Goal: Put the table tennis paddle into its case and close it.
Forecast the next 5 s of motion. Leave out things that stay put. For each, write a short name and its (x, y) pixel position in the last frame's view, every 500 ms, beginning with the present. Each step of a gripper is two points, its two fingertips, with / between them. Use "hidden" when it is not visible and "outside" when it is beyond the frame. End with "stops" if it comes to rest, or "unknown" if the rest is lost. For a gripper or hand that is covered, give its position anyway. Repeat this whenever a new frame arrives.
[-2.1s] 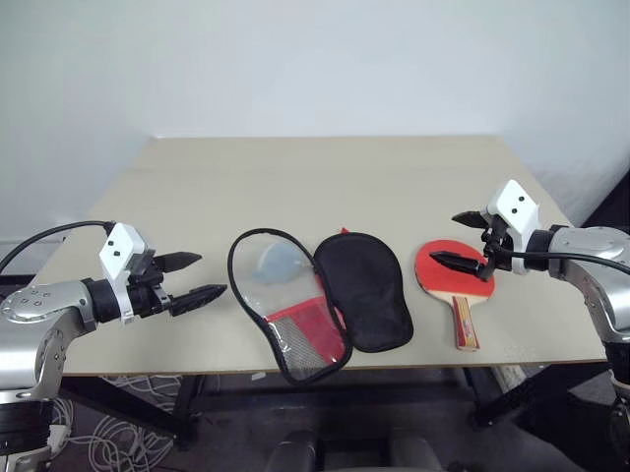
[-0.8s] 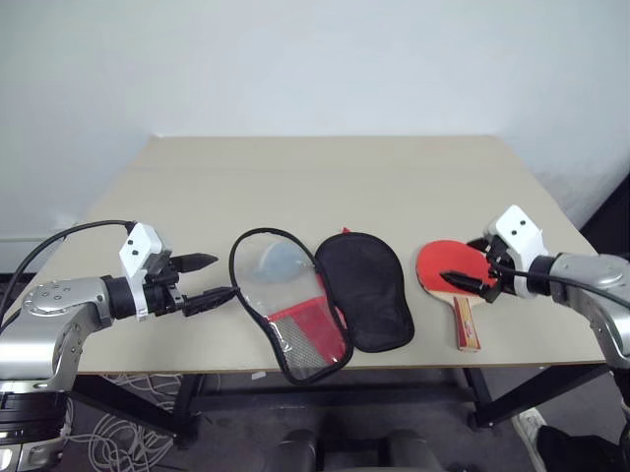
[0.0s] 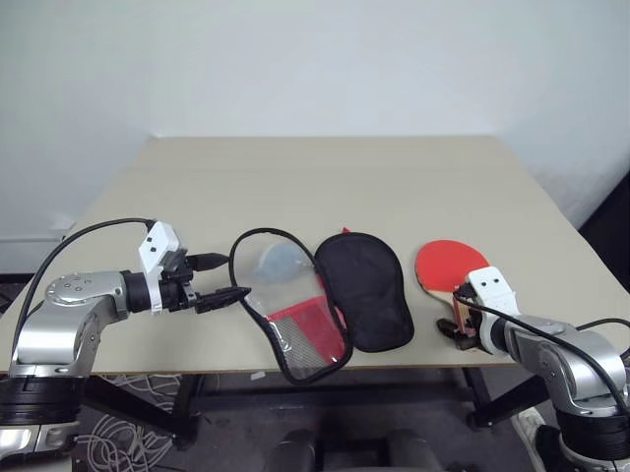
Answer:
red table tennis paddle: (456, 282) (432, 263) (403, 239) (370, 267) (362, 273) stops
red and black paddle case: (320, 300) (320, 300) (320, 300) (320, 300) (320, 298) (323, 295) (324, 294) (324, 294) (336, 289) (364, 276) (367, 284)
left gripper: (252, 289)/(231, 259) (253, 289)/(232, 258) (255, 288)/(233, 258) (254, 289)/(233, 259) (256, 292)/(233, 261) (255, 296)/(233, 265) (247, 295)/(226, 264) (223, 297)/(214, 289) (275, 301)/(270, 299) (357, 283)/(352, 280) (336, 300)/(330, 295)
right gripper: (437, 323)/(469, 306) (423, 298)/(449, 289) (408, 270)/(426, 264) (387, 299)/(404, 291) (372, 299)/(390, 293) (370, 293)/(391, 288) (359, 264)/(392, 256) (403, 241)/(436, 232) (409, 232)/(442, 223) (416, 217)/(451, 209) (417, 218)/(453, 211)

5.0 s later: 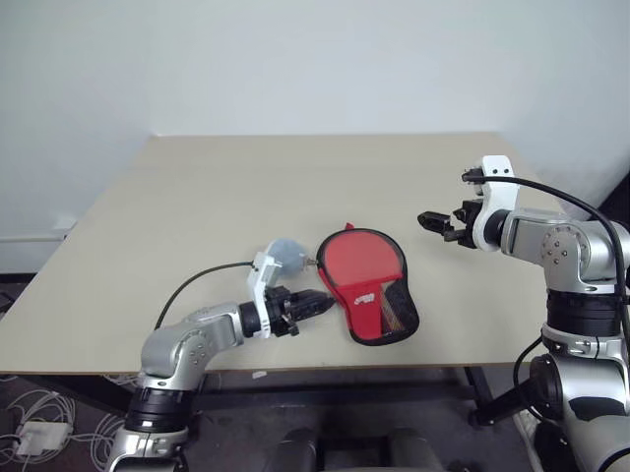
red table tennis paddle: (365, 273) (365, 273) (365, 273) (370, 274) (375, 274) (379, 273) (378, 274) (373, 283) (363, 308) (363, 315) (363, 318)
red and black paddle case: (367, 284) (367, 284) (367, 284) (372, 285) (377, 285) (382, 285) (381, 286) (375, 295) (365, 323) (365, 331) (366, 334)
blue and white plush keychain: (283, 258) (283, 258) (283, 258) (288, 257) (293, 256) (296, 256) (296, 256) (291, 258) (286, 263) stops
left gripper: (336, 300)/(330, 295) (351, 318)/(346, 313) (353, 313)/(348, 311) (363, 306)/(358, 304) (375, 300)/(371, 297) (384, 299)/(379, 297) (378, 309)/(373, 306) (369, 332)/(364, 328) (354, 367)/(349, 363) (353, 376)/(348, 372) (356, 381)/(351, 377)
right gripper: (417, 218)/(453, 211) (408, 223)/(441, 217) (405, 222)/(439, 217) (398, 226)/(431, 222) (391, 229)/(424, 225) (387, 230)/(421, 226) (385, 230)/(418, 226) (380, 230)/(413, 226) (380, 230)/(413, 226) (378, 231)/(411, 227) (375, 231)/(408, 228)

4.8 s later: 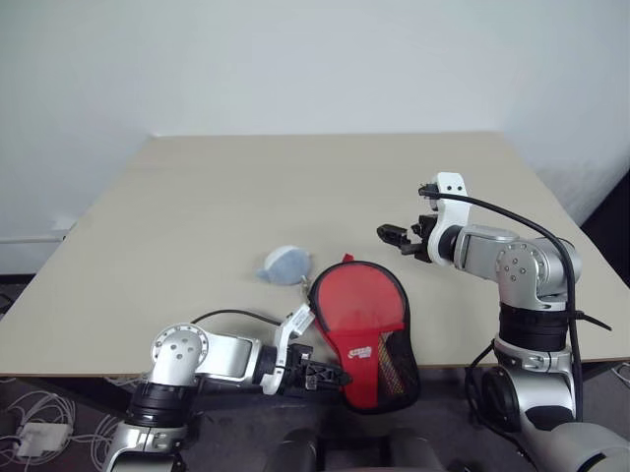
left gripper: (353, 380)/(348, 376) (360, 383)/(354, 379) (330, 313)/(317, 298) (361, 301)/(340, 275) (377, 328)/(364, 304) (362, 328)/(365, 314) (354, 331)/(364, 322) (352, 334)/(363, 326) (352, 335)/(363, 328) (352, 335)/(363, 328) (355, 326)/(366, 317)
right gripper: (377, 231)/(411, 227) (371, 232)/(405, 228) (381, 229)/(414, 223) (385, 214)/(418, 204) (361, 208)/(391, 193) (297, 232)/(320, 207) (268, 251)/(291, 227) (271, 263)/(292, 244) (278, 279)/(292, 260) (285, 271)/(297, 258) (290, 270)/(297, 257)

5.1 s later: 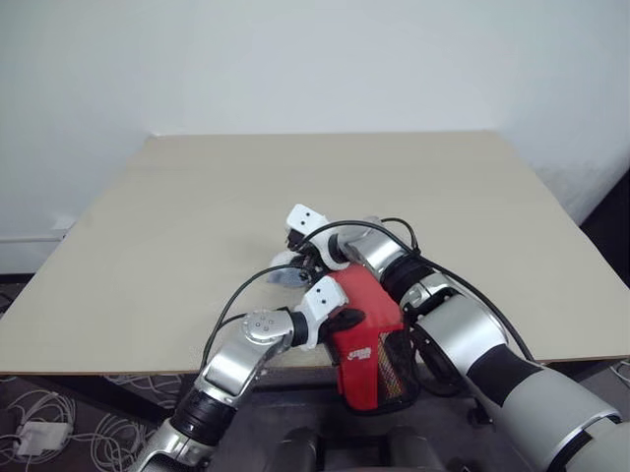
red table tennis paddle: (361, 319) (361, 319) (361, 319) (362, 318) (365, 318) (370, 318) (378, 318) (383, 319) (386, 320) stops
red and black paddle case: (364, 334) (364, 334) (364, 334) (365, 334) (368, 333) (372, 333) (379, 334) (383, 334) (386, 335) stops
blue and white plush keychain: (290, 269) (299, 257) (321, 238) (351, 224) (386, 223) (427, 237) (443, 249) (444, 265) (456, 292) (465, 308) (452, 338)
left gripper: (355, 324)/(366, 315) (357, 323)/(368, 314) (356, 323)/(367, 314) (357, 323)/(368, 315) (360, 323)/(371, 315) (365, 323)/(375, 315) (370, 322)/(379, 314) (373, 321)/(383, 314) (373, 320)/(383, 313) stops
right gripper: (291, 270)/(297, 258) (299, 253)/(307, 245) (320, 241)/(327, 231) (345, 225)/(358, 218) (374, 223)/(392, 217) (415, 235)/(433, 229) (440, 249)/(452, 241) (447, 261)/(459, 253) (457, 287)/(470, 278) (465, 306)/(476, 293) (455, 337)/(466, 323)

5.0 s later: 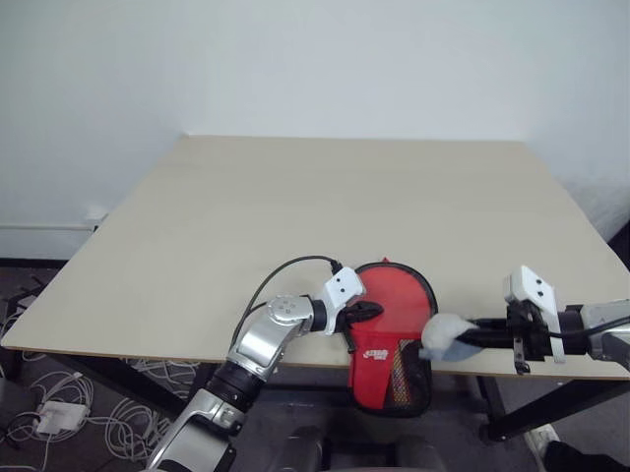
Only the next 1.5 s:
blue and white plush keychain: (452, 338) (447, 377) (444, 406) (441, 436)
right gripper: (455, 337)/(466, 323) (456, 382)/(458, 360) (458, 417)/(453, 389) (460, 452)/(447, 418)

